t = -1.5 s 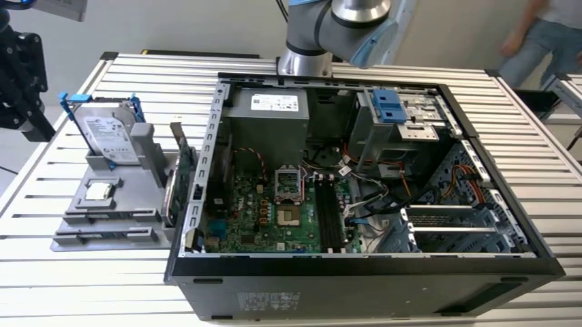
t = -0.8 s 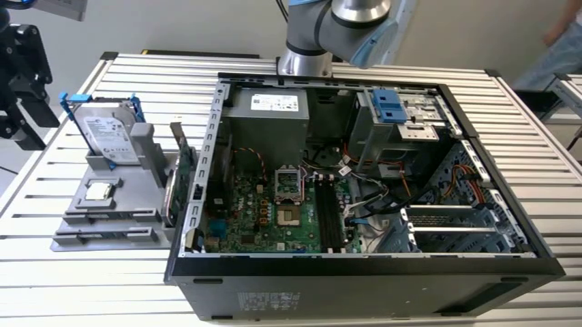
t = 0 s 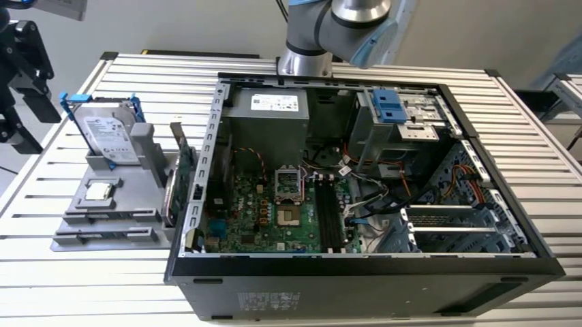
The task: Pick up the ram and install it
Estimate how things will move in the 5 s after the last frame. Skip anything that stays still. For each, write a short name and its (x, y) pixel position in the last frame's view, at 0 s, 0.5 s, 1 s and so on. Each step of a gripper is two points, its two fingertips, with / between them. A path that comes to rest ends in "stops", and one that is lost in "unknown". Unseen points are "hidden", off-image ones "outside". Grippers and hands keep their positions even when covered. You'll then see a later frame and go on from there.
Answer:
gripper: (53, 101)/(18, 157) (56, 103)/(21, 159) (56, 106)/(22, 162) (56, 112)/(20, 167) (57, 114)/(21, 168) (57, 114)/(21, 169) (57, 116)/(23, 170) stops

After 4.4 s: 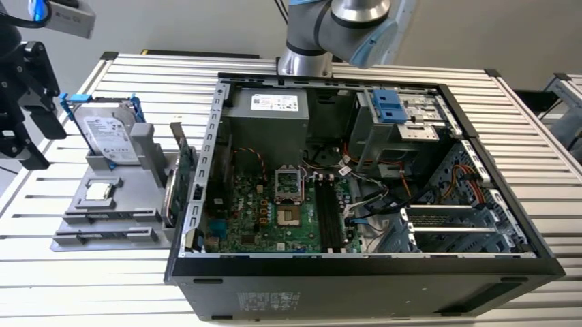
gripper: (58, 119)/(26, 173) (59, 119)/(26, 173) (59, 121)/(26, 175) (59, 123)/(27, 177) (60, 125)/(27, 179) (60, 128)/(27, 182) (61, 130)/(26, 184) (61, 133)/(26, 186) (61, 135)/(26, 188) stops

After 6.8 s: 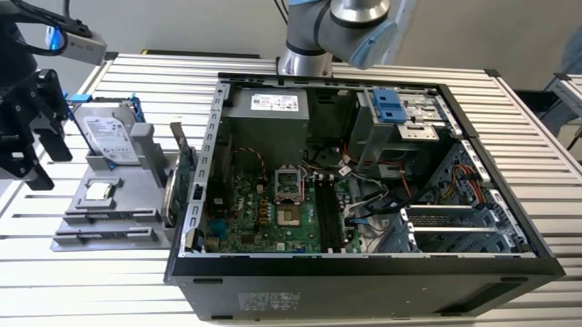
gripper: (65, 142)/(31, 194) (66, 143)/(32, 195) (67, 144)/(33, 196) (68, 145)/(35, 197) (68, 146)/(35, 198) (69, 147)/(36, 199) (69, 148)/(37, 200) stops

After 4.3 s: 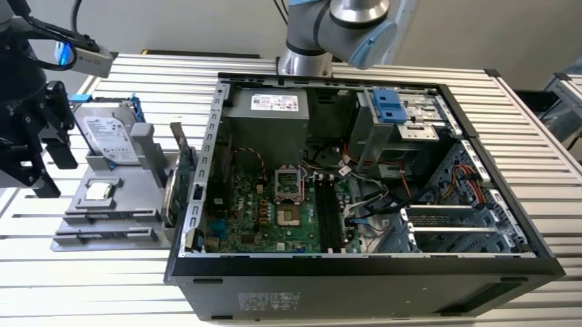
gripper: (71, 150)/(38, 202) (71, 151)/(39, 203) (72, 153)/(40, 204) (73, 154)/(41, 205) (74, 156)/(43, 207) (76, 158)/(46, 208) (78, 158)/(50, 209) stops

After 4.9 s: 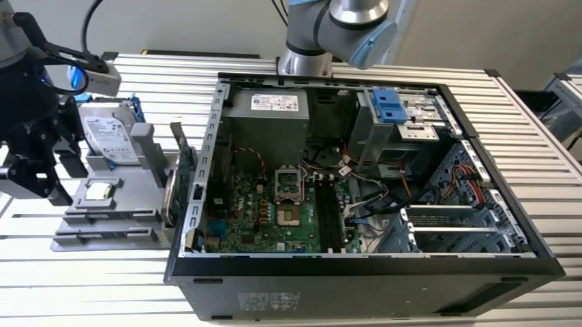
gripper: (81, 159)/(52, 210) (82, 161)/(54, 212) (83, 163)/(56, 214) (84, 165)/(57, 215) (86, 167)/(59, 218) (88, 169)/(62, 220) (90, 172)/(66, 223) (92, 175)/(67, 225) (93, 176)/(69, 226) (95, 179)/(71, 228) (96, 181)/(73, 230)

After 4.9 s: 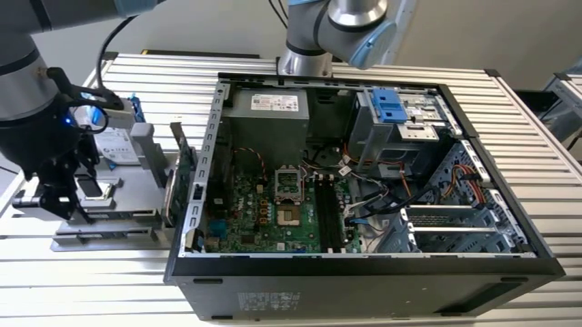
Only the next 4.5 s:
gripper: (96, 180)/(73, 230) (97, 182)/(74, 231) (98, 184)/(76, 233) (99, 186)/(78, 235) (101, 188)/(79, 237) (102, 190)/(81, 238) (103, 192)/(82, 240) (104, 193)/(83, 241) (105, 195)/(85, 243) (106, 198)/(86, 246)

